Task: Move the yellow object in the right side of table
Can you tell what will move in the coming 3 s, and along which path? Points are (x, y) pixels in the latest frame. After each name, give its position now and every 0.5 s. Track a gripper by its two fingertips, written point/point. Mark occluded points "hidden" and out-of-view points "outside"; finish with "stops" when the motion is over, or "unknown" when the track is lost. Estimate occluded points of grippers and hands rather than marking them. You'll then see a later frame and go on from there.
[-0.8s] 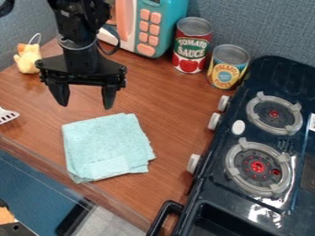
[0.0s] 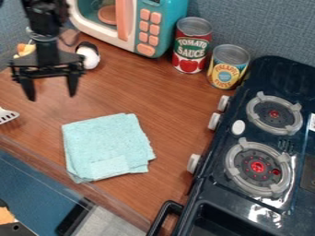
yellow plush toy: (29, 59) (29, 58) (30, 58) (30, 58) (30, 58) (73, 61) (116, 65)
black robot gripper: (32, 101)/(72, 97) (19, 83)/(54, 74) (13, 72)/(43, 62) (18, 72)/(42, 64) (24, 72)/(41, 67) (66, 75)/(83, 69) (108, 77)/(125, 72)

